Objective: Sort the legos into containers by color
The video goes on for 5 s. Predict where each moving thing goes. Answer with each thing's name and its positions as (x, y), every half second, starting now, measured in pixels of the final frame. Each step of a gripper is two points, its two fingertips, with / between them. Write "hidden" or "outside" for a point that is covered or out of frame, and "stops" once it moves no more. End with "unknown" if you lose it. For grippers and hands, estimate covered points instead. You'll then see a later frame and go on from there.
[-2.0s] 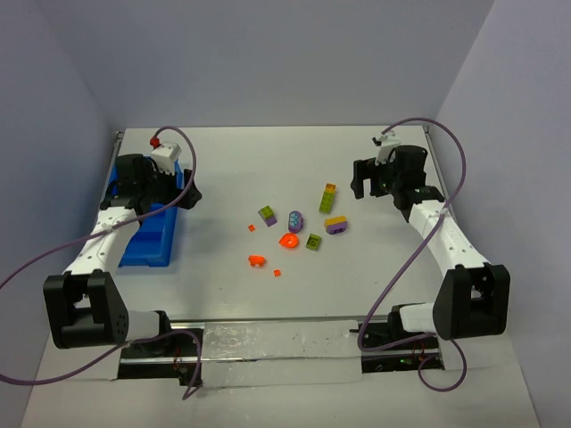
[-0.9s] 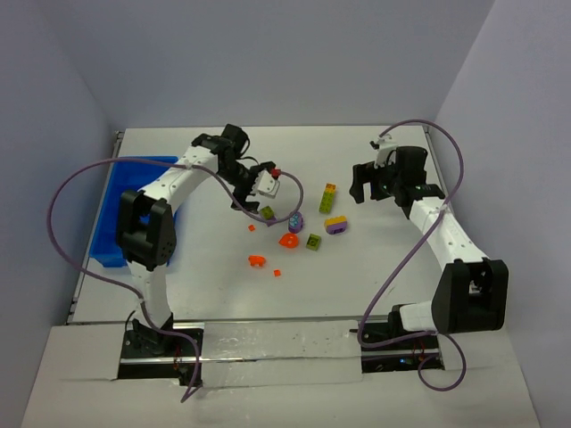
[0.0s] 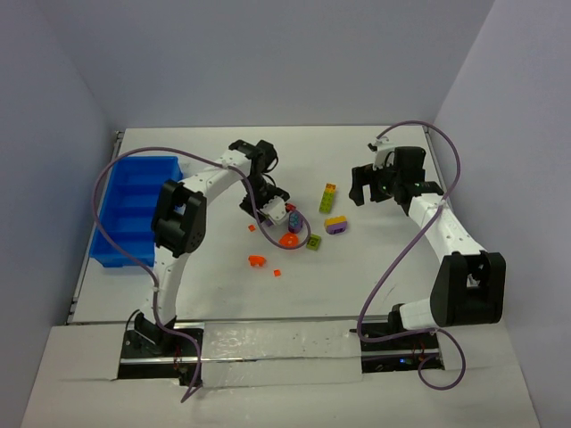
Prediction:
small green lego: hidden hidden (263, 193) (272, 205) (273, 206) (273, 208) (272, 208) (249, 193) (191, 163) (162, 161) (165, 171)
dark purple rectangular lego: (268, 218) (268, 218) (269, 197) (277, 211) (278, 212) (278, 215) (276, 216) (272, 213) (269, 213) (266, 210) (265, 209)
robot's left gripper: (272, 208)/(258, 220) (268, 211)/(262, 217) (264, 192)/(263, 200) (270, 204)/(270, 210) (272, 204)/(272, 210) (272, 207)/(271, 213) (272, 209)/(271, 215) (257, 192)/(257, 197) (187, 162)/(192, 164) (155, 162)/(163, 162) (152, 173)/(160, 172)
robot's right gripper: (350, 195)/(376, 187) (350, 195)/(376, 187) (313, 207)/(332, 193) (277, 217)/(285, 199) (277, 217)/(280, 209) (275, 216)/(278, 206) (273, 220)/(276, 211) (271, 215)/(274, 208) (265, 214)/(271, 207) (263, 210)/(270, 203) (260, 217)/(277, 202)

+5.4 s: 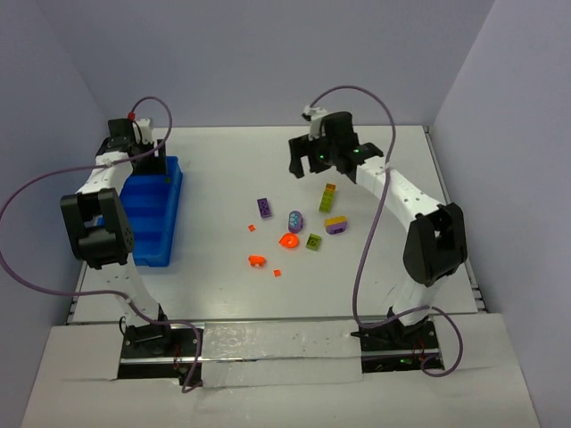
long green lego: (327, 202) (327, 202) (327, 202) (327, 202) (319, 205) (290, 199) (282, 209) (287, 209) (296, 207) (302, 201) (300, 201)
amber yellow lego: (329, 192) (329, 192) hidden hidden (312, 195) (282, 188) (269, 200) (269, 204) (263, 207) (258, 215) (254, 223)
robot's left gripper: (144, 172)/(167, 171) (154, 142)/(179, 145) (155, 151)/(180, 154) (155, 152)/(180, 155) (187, 154)/(205, 162) (247, 187)/(247, 200) (264, 196)/(262, 207) (267, 203)/(265, 207) (255, 204)/(256, 208) (253, 213)/(257, 218) (251, 213)/(261, 222)
robot's right gripper: (289, 170)/(314, 161) (320, 181)/(337, 178) (320, 202)/(339, 204) (322, 205)/(332, 206) (315, 211)/(325, 210) (285, 204)/(289, 200) (276, 220)/(277, 215) (276, 223)/(278, 218) (300, 208)/(303, 203) stops

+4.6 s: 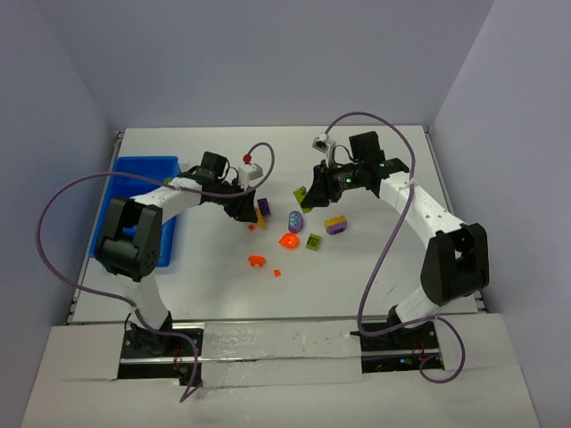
long green lego: (302, 200) (300, 202) (282, 224) (277, 227) (276, 226) (224, 197) (166, 174) (145, 168) (157, 177) stops
robot's left gripper: (253, 216)/(257, 220) (256, 213)/(264, 222) (266, 204)/(264, 213) (271, 209)/(269, 218) (271, 216)/(270, 220) (229, 191)/(230, 194) (140, 162)/(148, 162) (131, 164)/(144, 163) (187, 151)/(204, 160) (301, 218)/(298, 237) (316, 232)/(323, 248)
robot's right gripper: (301, 204)/(306, 200) (297, 208)/(301, 204) (281, 230)/(283, 225) (275, 232)/(277, 227) (273, 231)/(275, 227) (275, 230)/(282, 220) (291, 212)/(305, 200) (299, 209)/(315, 198) (334, 196)/(354, 191) (367, 191)/(388, 191) (369, 192)/(390, 193)

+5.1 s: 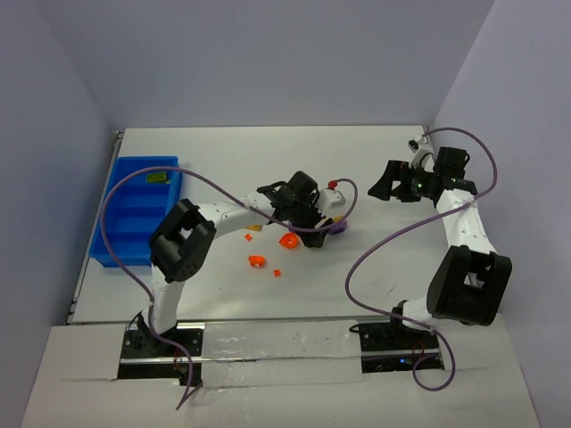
square green lego: (313, 242) (313, 242) (313, 242) (272, 218) (173, 157) (153, 168) (157, 177) (157, 177) (157, 177) (157, 177) hidden
robot's left gripper: (312, 230)/(322, 246) (305, 233)/(322, 245) (311, 240)/(323, 248) (297, 222)/(304, 226) (162, 154)/(170, 153) (150, 169)/(158, 167) (141, 171)/(165, 167) (155, 144)/(177, 145) (194, 160)/(208, 169) (199, 163)/(213, 172) (202, 165)/(216, 174)
robot's right gripper: (369, 192)/(390, 193) (369, 191)/(390, 192) (369, 191)/(390, 192) (369, 191)/(389, 192) (351, 196)/(371, 194) (350, 197)/(372, 194) (342, 202)/(366, 197) (331, 219)/(350, 202) (340, 236)/(342, 211) (342, 236)/(339, 211) (340, 233)/(337, 220)

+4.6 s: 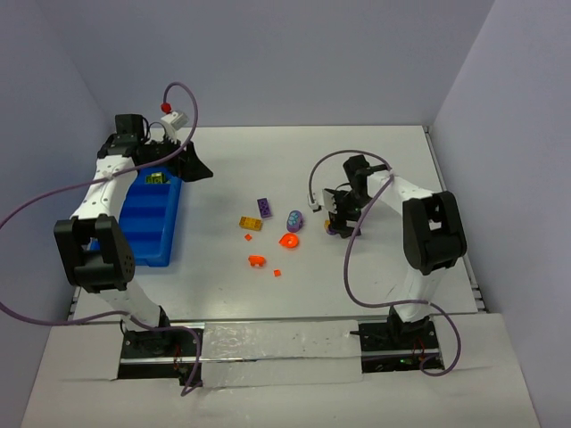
long yellow lego: (335, 221) hidden hidden hidden hidden (292, 200) (282, 216) (277, 227) (279, 228) (291, 223) (314, 215)
light purple curved lego: (336, 228) (333, 228) (304, 211) (283, 201) (281, 200) hidden hidden (271, 230) (272, 231) (250, 220) (189, 193)
robot's left gripper: (199, 164)/(213, 173) (203, 167)/(217, 175) (221, 173)/(237, 174) (258, 181)/(273, 180) (274, 195)/(285, 192) (279, 198)/(283, 196) (270, 212)/(272, 214) (269, 221)/(268, 224) (273, 223)/(272, 227) (256, 213)/(256, 217) (174, 188)/(181, 189)
robot's right gripper: (342, 237)/(338, 213) (339, 233)/(337, 221) (314, 210)/(319, 197) (283, 207)/(293, 198) (281, 206)/(292, 196) (281, 206)/(292, 196) (284, 219)/(297, 201) (279, 229)/(281, 214) (274, 222)/(275, 217) (283, 220)/(284, 215) (312, 218)/(318, 213)

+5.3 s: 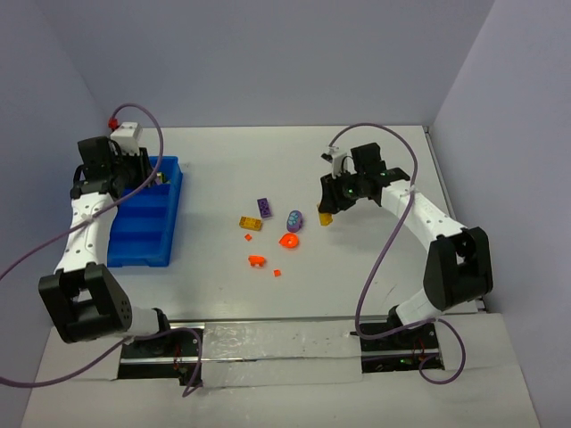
dark purple rectangular lego: (264, 208) (264, 208) (264, 208) (264, 208) (264, 208) (264, 208) hidden hidden (145, 190) (150, 194) (161, 198)
long yellow lego: (325, 214) (333, 218) (333, 218) (337, 215) (349, 210) stops
light purple curved lego: (149, 176) (145, 185) (149, 197) hidden (145, 202) stops
robot's left gripper: (146, 174)/(155, 174) (138, 183)/(147, 182) (135, 185)/(153, 183) (205, 159)/(233, 162) (255, 195)/(282, 195) (253, 208)/(276, 207) (251, 206)/(259, 205) (167, 155)/(177, 152) (135, 185)/(144, 181) (138, 194)/(146, 190) (149, 172)/(175, 164)
robot's right gripper: (320, 210)/(328, 205) (328, 214)/(336, 210) (327, 214)/(336, 210) (329, 212)/(338, 209) (344, 205)/(353, 203) stops

